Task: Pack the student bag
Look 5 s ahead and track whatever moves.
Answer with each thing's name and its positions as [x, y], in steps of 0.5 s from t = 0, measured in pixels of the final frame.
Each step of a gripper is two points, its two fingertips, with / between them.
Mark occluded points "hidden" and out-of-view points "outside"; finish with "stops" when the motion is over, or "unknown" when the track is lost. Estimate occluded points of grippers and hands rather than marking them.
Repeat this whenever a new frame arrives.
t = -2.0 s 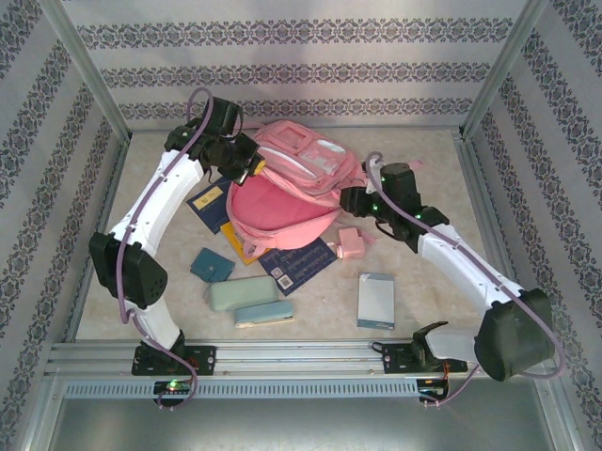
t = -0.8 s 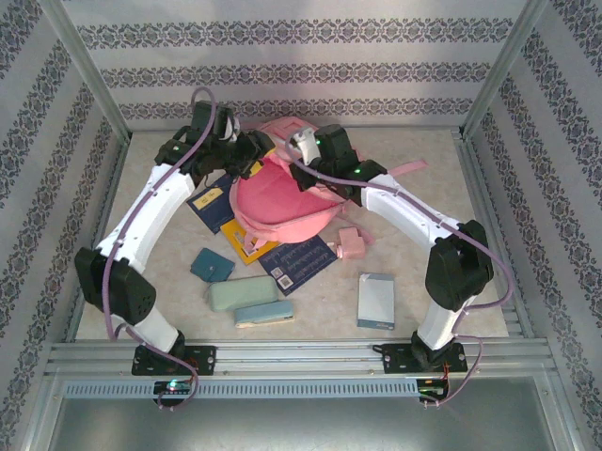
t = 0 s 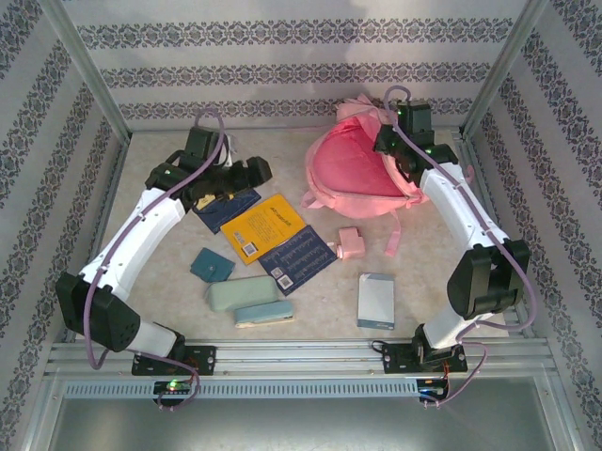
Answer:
pink backpack: [373, 162] [390, 169] [404, 174] [410, 177] [412, 179] [412, 179] [413, 180] [412, 185] [407, 191] [400, 195] [393, 199]
light blue pencil case: [263, 314] [263, 314] [264, 314] [267, 313] [272, 310] [272, 308] [270, 304] [275, 284] [295, 230] [322, 188] [352, 180]
pink pencil sharpener: [350, 243] [350, 243] [350, 243] [350, 243] [350, 243] [350, 243] [350, 243] [348, 246] [344, 251] stops
mint green pencil case: [243, 293] [243, 293] [243, 293] [243, 293] [242, 293] [240, 293] [233, 293] stops
robot's left gripper: [244, 187]/[269, 175] [255, 252]/[278, 265] [272, 296]/[278, 317] [275, 308]/[278, 325] [280, 293]/[283, 309] [276, 289]/[282, 309] [282, 295]/[287, 307] [281, 280]/[286, 291] [292, 213]/[301, 219] [325, 167]/[334, 164] [347, 175]/[353, 169]
robot's right gripper: [387, 135]/[389, 135] [393, 151]/[394, 151] [400, 158]/[401, 159] [404, 166]/[405, 166] [402, 167]/[403, 167] [401, 169]/[402, 169] [400, 172]/[401, 172] [401, 173]/[402, 174] [399, 176]/[400, 177] [397, 173]/[398, 173] [387, 171]/[387, 172]

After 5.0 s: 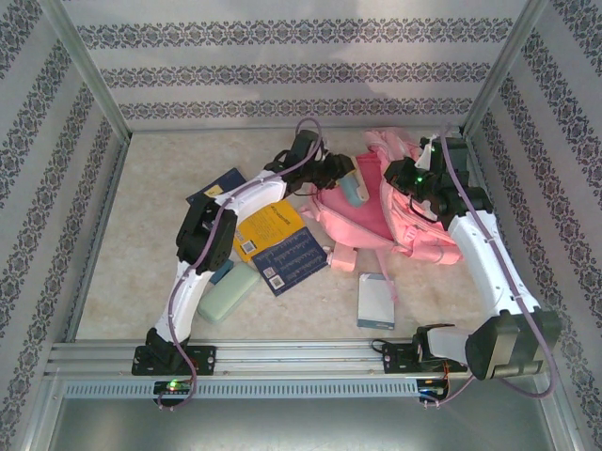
pink backpack: [393, 199] [391, 198] [389, 196] [390, 198] [398, 204] [409, 208] [421, 209] [432, 210] [434, 210] [431, 211] [392, 208]
pink pencil sharpener: [342, 255] [342, 254] [342, 254] [342, 254] [342, 255] [342, 255] [342, 255] [342, 255] [342, 252] [330, 224] [300, 207]
robot's left gripper: [347, 175]/[354, 169] [374, 189]/[384, 177] [359, 186]/[381, 170] [298, 171]/[313, 147] [270, 180]/[302, 183] [279, 212]/[311, 220] [322, 229]/[354, 240] [330, 242]/[362, 251] [337, 245]/[356, 250] [327, 224]/[347, 229] [263, 181]/[287, 181]
robot's right gripper: [386, 171]/[387, 172] [372, 162]/[373, 163] [382, 159]/[382, 160] [400, 166]/[401, 166] [408, 175]/[409, 175] [423, 179]/[424, 179] [448, 181]/[450, 182] [447, 181]/[448, 182] [445, 181]/[446, 182] [431, 181]/[432, 182] [377, 174]/[378, 174]

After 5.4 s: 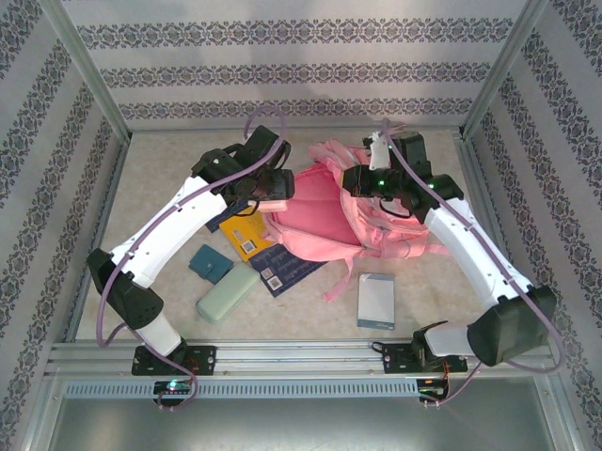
pink backpack: [355, 205] [362, 197] [354, 195] [359, 196] [364, 197] [367, 201] [369, 205] [372, 209] stops
pink pencil sharpener: [273, 197] [318, 200] [340, 187] hidden hidden hidden hidden hidden hidden hidden hidden
mint green pencil case: [229, 292] [229, 292] [229, 292] [229, 292] [229, 292] [229, 292] [229, 292] [229, 292] [230, 285] [233, 277] [235, 269]
robot's left gripper: [262, 188]/[285, 187] [313, 197]/[331, 189] [338, 181]/[353, 171] [343, 185]/[366, 166] [313, 164]/[344, 156] [236, 230]/[272, 236] [209, 278]/[243, 286] [215, 284]/[248, 291] [222, 282]/[249, 287] [227, 269]/[248, 272] [229, 259]/[248, 260]
robot's right gripper: [343, 179]/[344, 179] [359, 169]/[360, 169] [352, 166]/[353, 167] [352, 158]/[352, 158] [372, 163]/[373, 164] [370, 181]/[371, 181] [366, 188]/[367, 188] stops

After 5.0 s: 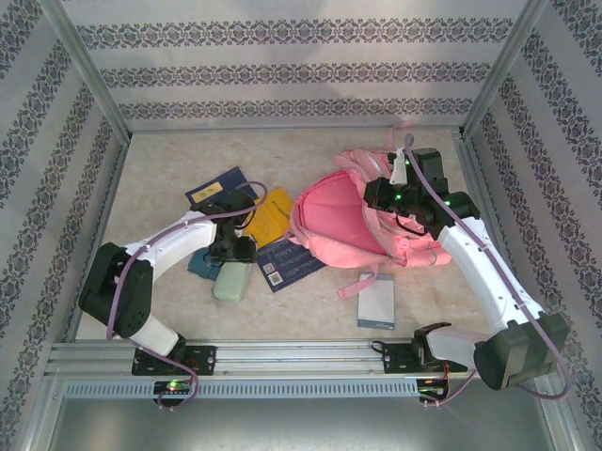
pink backpack: [373, 210] [373, 210] [367, 207] [356, 202] [358, 197] [364, 196] [374, 200] [384, 204] stops
mint green pencil case: [235, 269] [255, 230] [296, 191] [331, 183] hidden hidden hidden hidden hidden hidden hidden
robot's left gripper: [229, 259]/[248, 260] [234, 222]/[252, 219] [288, 188]/[299, 178] [326, 178]/[334, 167] [350, 195]/[363, 177] [342, 197]/[363, 179] [304, 181]/[329, 168] [212, 231]/[240, 207] [191, 272]/[209, 247] [199, 269]/[215, 247] [205, 266]/[222, 246]
robot's right gripper: [366, 192]/[367, 193] [365, 191]/[366, 191] [361, 181]/[361, 181] [356, 170]/[357, 171] [356, 161]/[356, 161] [360, 164]/[360, 164] [381, 163]/[382, 163] [379, 173]/[380, 173] [381, 177]/[382, 177] [383, 181]/[385, 182] [385, 182]/[386, 183]

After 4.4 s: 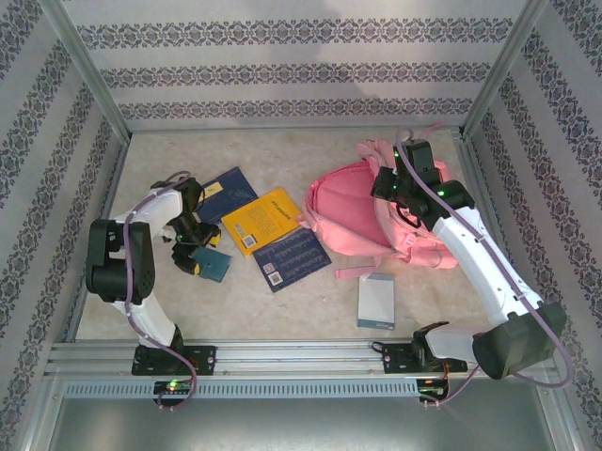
teal wallet: [210, 264] [210, 264] [210, 265] [210, 259] [210, 249] [211, 240] [269, 204] [326, 168] hidden hidden hidden
robot's left gripper: [198, 270]/[214, 248] [205, 266]/[223, 245] [207, 269]/[222, 251] [210, 266]/[219, 256] [211, 260]/[216, 255] [211, 234]/[213, 232] [251, 200]/[252, 199] [322, 169]/[323, 168] [371, 192]/[375, 184] [364, 205]/[376, 188] [306, 186]/[316, 171]
robot's right gripper: [383, 181]/[385, 181] [385, 182]/[386, 183] [386, 182]/[387, 182] [386, 182]/[387, 183] [386, 182]/[387, 183] [386, 181]/[387, 182] [377, 178]/[378, 179] [377, 174]/[378, 174] [375, 171]/[376, 172] [381, 171]/[382, 172] [375, 177]/[376, 177]

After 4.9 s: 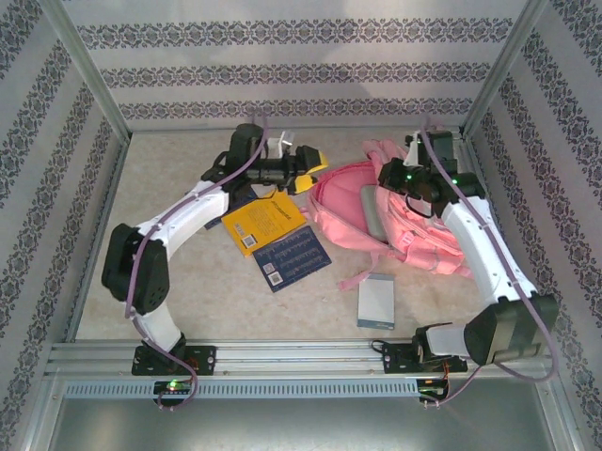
yellow book: [263, 221] [263, 221] [263, 221] [263, 221] [254, 213] stops
navy book with white text and QR codes: [292, 258] [292, 258] [292, 258] [292, 258] [278, 246] stops
flat grey calculator: [376, 301] [376, 301] [376, 301] [376, 301] [370, 300] [327, 299] [310, 299] [308, 297] [307, 295] stops
robot's left gripper: [317, 180]/[327, 165] [278, 214]/[295, 204] [289, 244]/[308, 243] [290, 259]/[309, 260] [273, 242]/[294, 241] [270, 238]/[291, 237] [288, 267]/[308, 270] [278, 286]/[298, 289] [279, 293]/[297, 294] stops
robot's right gripper: [383, 175]/[384, 176] [356, 182]/[379, 182] [379, 243]/[380, 243] [380, 286]/[383, 287] [367, 293]/[369, 293] [305, 284]/[309, 283] [332, 307]/[337, 306] [328, 312]/[336, 314] [330, 290]/[337, 294] [329, 292]/[338, 297] [321, 288]/[329, 293]

